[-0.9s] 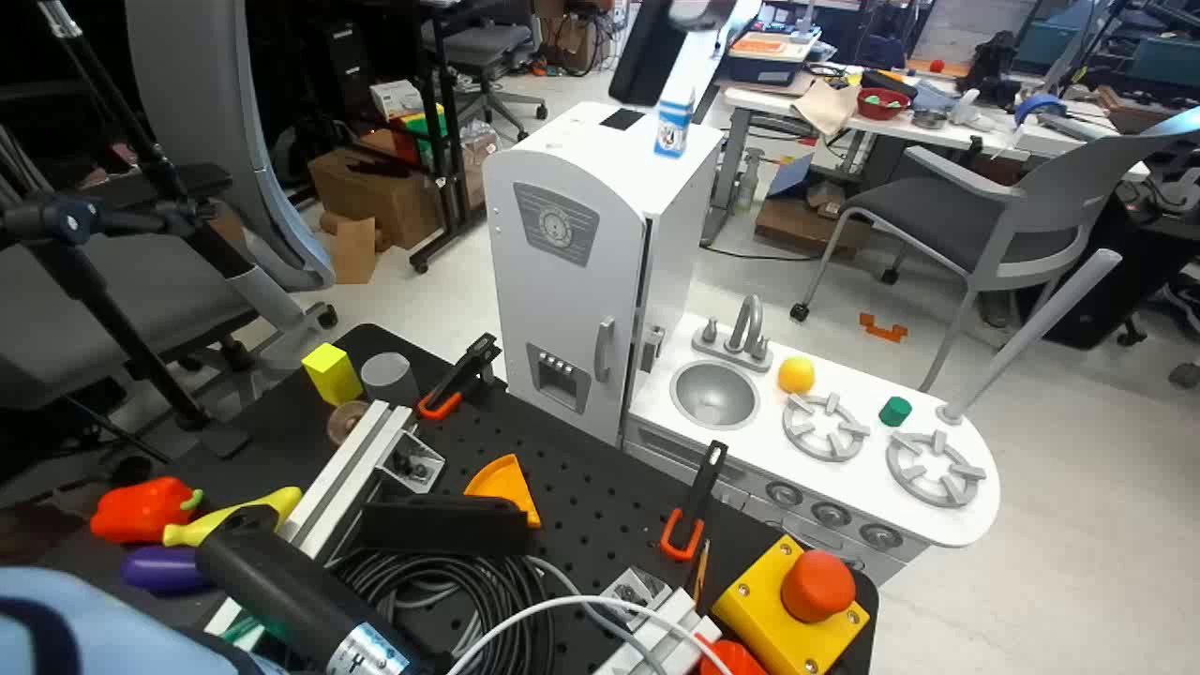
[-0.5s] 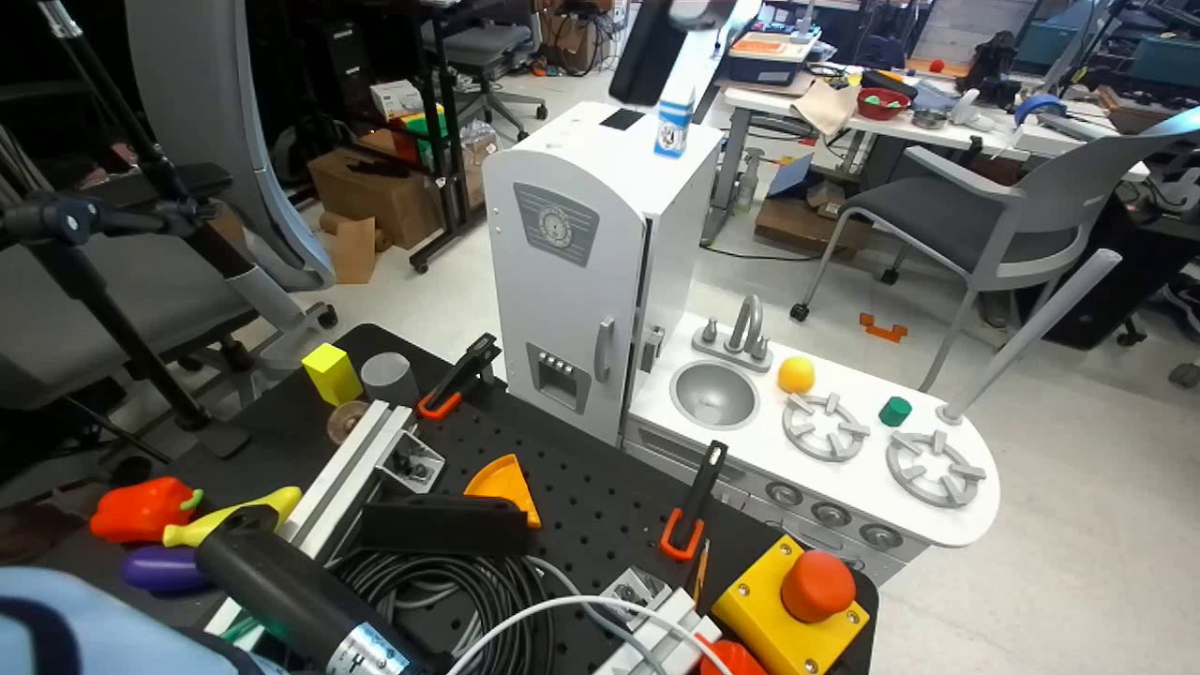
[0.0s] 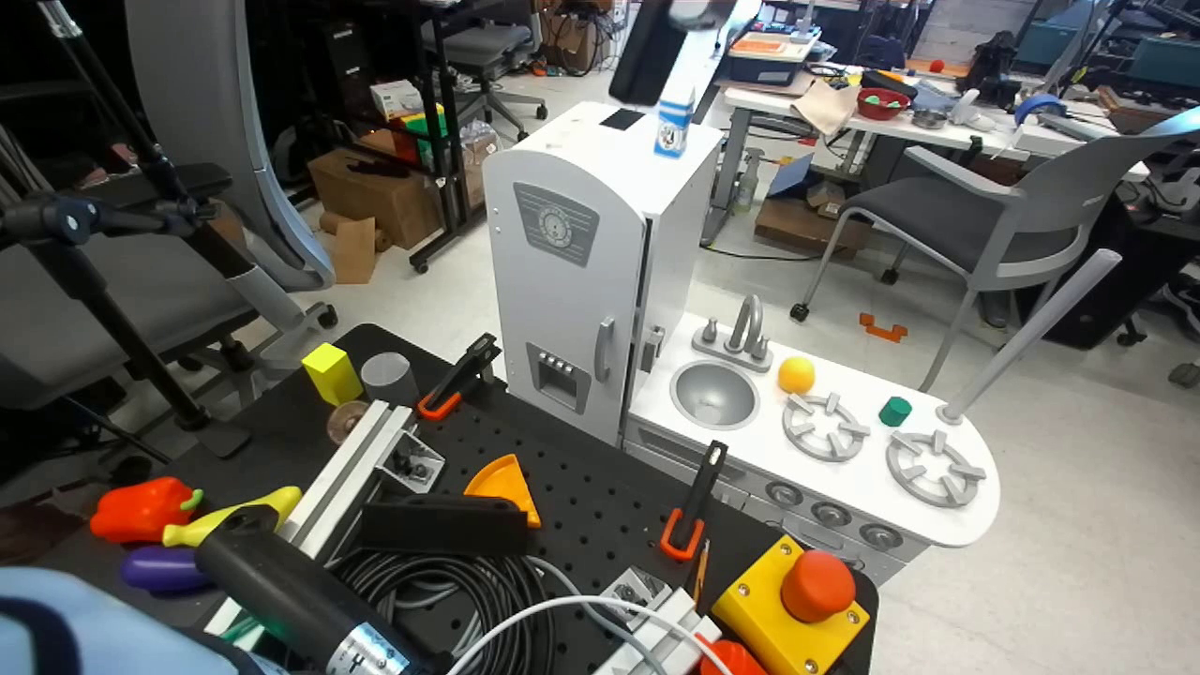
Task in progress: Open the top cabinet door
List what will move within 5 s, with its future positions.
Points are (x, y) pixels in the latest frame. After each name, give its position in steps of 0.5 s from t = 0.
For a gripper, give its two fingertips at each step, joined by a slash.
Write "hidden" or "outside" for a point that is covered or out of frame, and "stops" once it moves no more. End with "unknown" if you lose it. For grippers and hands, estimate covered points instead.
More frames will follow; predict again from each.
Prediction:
grey toy fridge door: (564, 296) (564, 296) (564, 296) (564, 296) (564, 296) (562, 297) (553, 300) (483, 280) (459, 271) (470, 276) (480, 280)
gripper: (633, 92)/(478, 2) (671, 127)/(530, 43) (688, 191)/(598, 124) (655, 188)/(599, 137) (657, 198)/(608, 157) (649, 223)/(603, 187) (614, 247)/(569, 212) (580, 280)/(532, 246) (591, 281)/(543, 247) (638, 265)/(592, 229) (637, 264)/(591, 229)

